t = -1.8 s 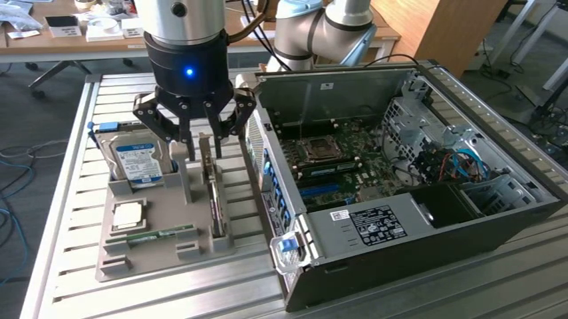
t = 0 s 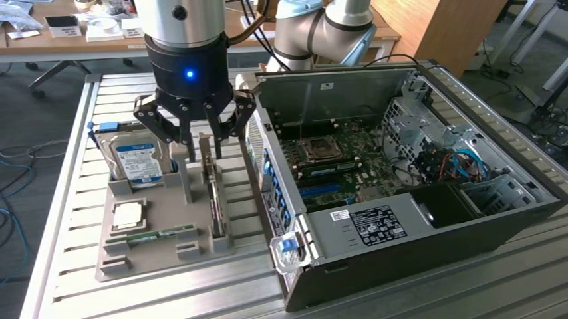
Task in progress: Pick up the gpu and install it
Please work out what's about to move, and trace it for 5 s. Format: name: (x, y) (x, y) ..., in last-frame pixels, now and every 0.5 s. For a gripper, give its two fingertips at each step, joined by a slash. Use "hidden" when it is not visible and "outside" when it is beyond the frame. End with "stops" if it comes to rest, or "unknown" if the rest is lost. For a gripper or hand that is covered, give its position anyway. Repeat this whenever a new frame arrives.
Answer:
gripper: (218, 156)/(195, 159) (218, 157)/(195, 160) (219, 160)/(195, 162) (219, 162)/(196, 165) (219, 163)/(196, 166) (219, 163)/(196, 166) (219, 164)/(196, 166) (219, 164)/(196, 166) (219, 165)/(196, 168) stops

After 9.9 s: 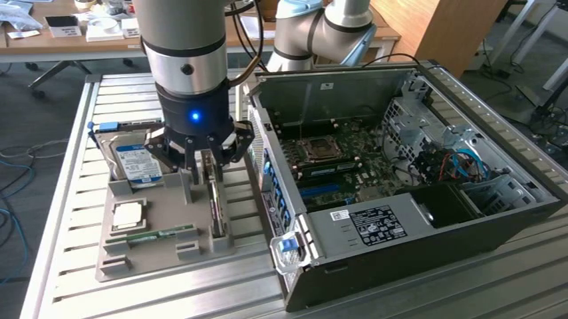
gripper: (220, 178)/(199, 180) (221, 180)/(199, 182) (221, 180)/(199, 183) (221, 180)/(199, 183) (221, 182)/(200, 185) (221, 185)/(200, 187) (222, 185)/(201, 188) (222, 187)/(201, 190) stops

